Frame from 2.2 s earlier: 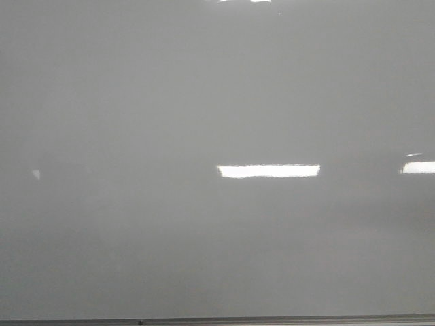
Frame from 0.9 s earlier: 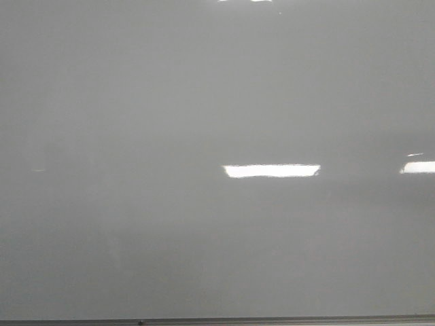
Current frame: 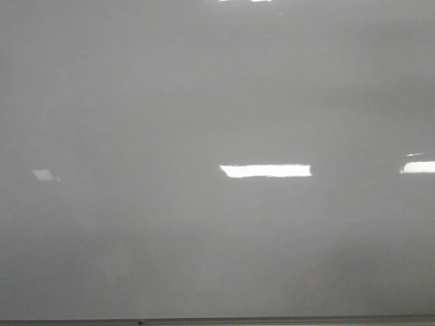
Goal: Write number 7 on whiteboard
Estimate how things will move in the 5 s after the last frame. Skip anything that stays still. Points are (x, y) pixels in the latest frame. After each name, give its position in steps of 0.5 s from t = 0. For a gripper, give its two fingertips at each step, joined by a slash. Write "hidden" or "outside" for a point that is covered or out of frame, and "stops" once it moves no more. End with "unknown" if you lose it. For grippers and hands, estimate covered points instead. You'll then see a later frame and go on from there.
white marker with black cap and taped red magnet: hidden hidden hidden hidden hidden hidden hidden (73, 30) (126, 55) (179, 79) (199, 90)
left gripper: outside outside outside outside outside outside outside (55, 84)/(48, 78) (100, 118)/(98, 108) (145, 151)/(149, 137) (162, 166)/(169, 150)

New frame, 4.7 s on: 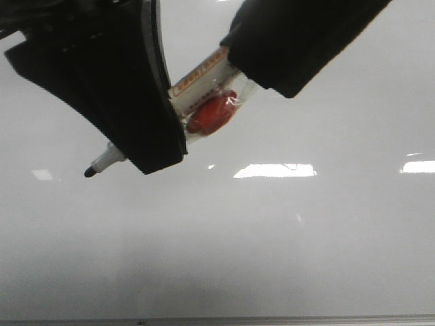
white marker with black cap and taped red magnet: (200, 90) (198, 91) (257, 61) (356, 11) (352, 18) (361, 27) (359, 104) (325, 64) (293, 36) (293, 37) (251, 46)
left gripper: (163, 165)/(170, 149) (161, 166)/(168, 150) outside outside outside outside outside (35, 29)/(24, 30) (209, 80)/(202, 68) (236, 86)/(225, 77) (196, 91)/(185, 84)
right gripper: (257, 76)/(245, 60) (256, 75)/(244, 59) outside outside (355, 29)/(352, 18) (380, 29)/(377, 18) (383, 110)/(378, 99) (386, 69)/(375, 50) (389, 45)/(374, 25) (390, 46)/(375, 26) (420, 48)/(390, 32)

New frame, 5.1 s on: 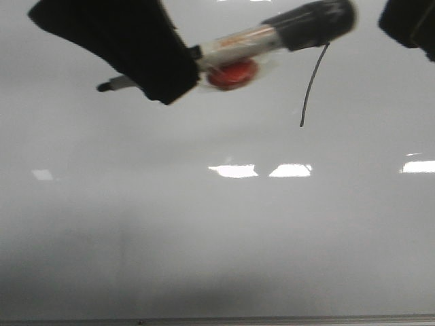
left gripper: (182, 92)/(171, 85) (118, 81)/(110, 75) (53, 69)/(49, 66) (3, 62)/(0, 60) (6, 62)/(0, 60) outside outside outside outside outside outside

